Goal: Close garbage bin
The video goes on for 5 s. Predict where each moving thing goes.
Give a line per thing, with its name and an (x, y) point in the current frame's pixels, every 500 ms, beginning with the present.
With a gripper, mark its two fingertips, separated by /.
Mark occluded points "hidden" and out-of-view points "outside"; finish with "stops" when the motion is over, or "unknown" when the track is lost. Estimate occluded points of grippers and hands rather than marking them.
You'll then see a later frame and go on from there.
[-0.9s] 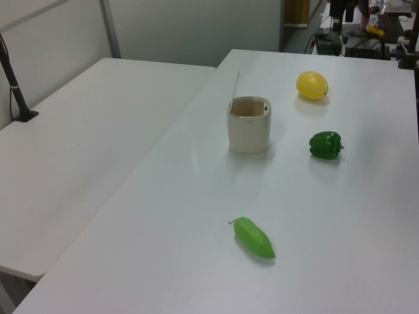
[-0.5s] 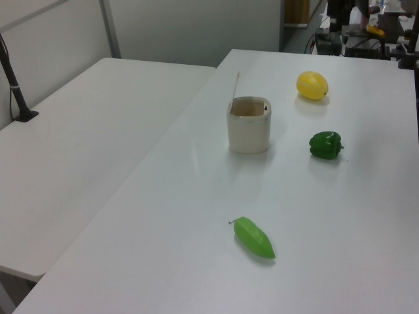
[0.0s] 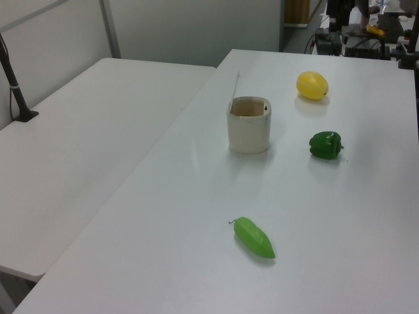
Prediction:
gripper: (345, 26)/(334, 32) (348, 28)/(339, 34) (348, 29)/(339, 34) (346, 38)/(346, 38) (314, 45)/(314, 45) (273, 46)/(273, 46) (247, 50)/(247, 50) (244, 59)/(244, 59) (243, 69)/(243, 69) (243, 69)/(243, 69) (239, 60)/(239, 60)

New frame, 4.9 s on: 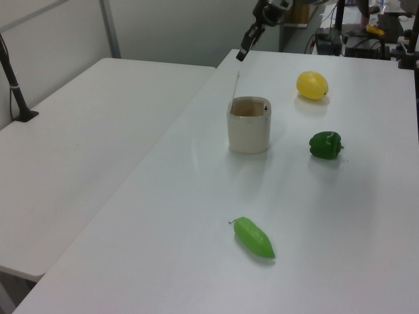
white garbage bin lid: (235, 92) (235, 92) (236, 92) (241, 96) (248, 105) stops
gripper: (240, 61)/(239, 61) (229, 64)/(229, 64) (225, 76)/(225, 77) (239, 88)/(239, 88) (253, 102)/(253, 102) (255, 108)/(255, 108) (254, 106)/(254, 106) (272, 80)/(271, 81) (327, 56)/(325, 58) (348, 37)/(342, 44) (356, 18)/(345, 26)

